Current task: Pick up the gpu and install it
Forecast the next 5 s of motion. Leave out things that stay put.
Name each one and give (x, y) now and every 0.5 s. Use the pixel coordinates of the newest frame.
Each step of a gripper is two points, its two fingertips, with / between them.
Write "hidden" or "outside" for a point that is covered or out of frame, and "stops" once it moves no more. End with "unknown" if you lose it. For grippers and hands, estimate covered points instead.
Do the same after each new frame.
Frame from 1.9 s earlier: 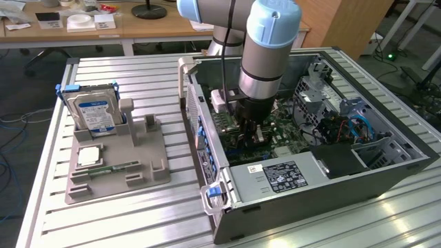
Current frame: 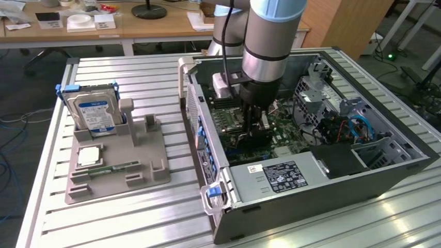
gripper: (246, 131)/(250, 139) (248, 127)/(251, 135) (248, 126)/(252, 134) (248, 126)/(252, 133) (250, 129)/(250, 130) (250, 129)/(250, 130) (250, 129)/(250, 130) (250, 129)/(250, 130) (250, 130)/(250, 130) (245, 130)/(245, 130) (242, 131)/(242, 131)

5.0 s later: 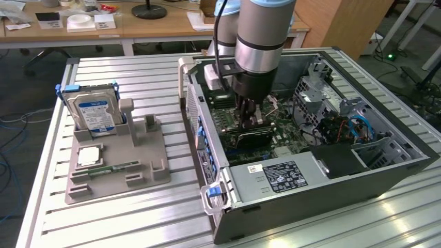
gripper: (242, 131)/(242, 131) (241, 131)/(241, 131) (240, 131)/(240, 131) (239, 130)/(239, 130) (236, 130)/(236, 130) (231, 131)/(231, 131) (229, 131)/(229, 131) (227, 129)/(227, 129) (223, 128)/(223, 128) (221, 128)/(221, 128) (220, 127)/(220, 127)

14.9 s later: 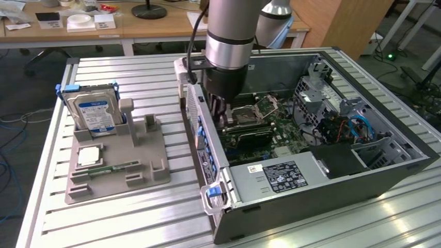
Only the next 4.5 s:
gripper: (215, 134)/(215, 134) (215, 134)/(215, 134) (215, 135)/(215, 135) (215, 135)/(215, 135) (216, 134)/(216, 135) (224, 133)/(225, 133) stops

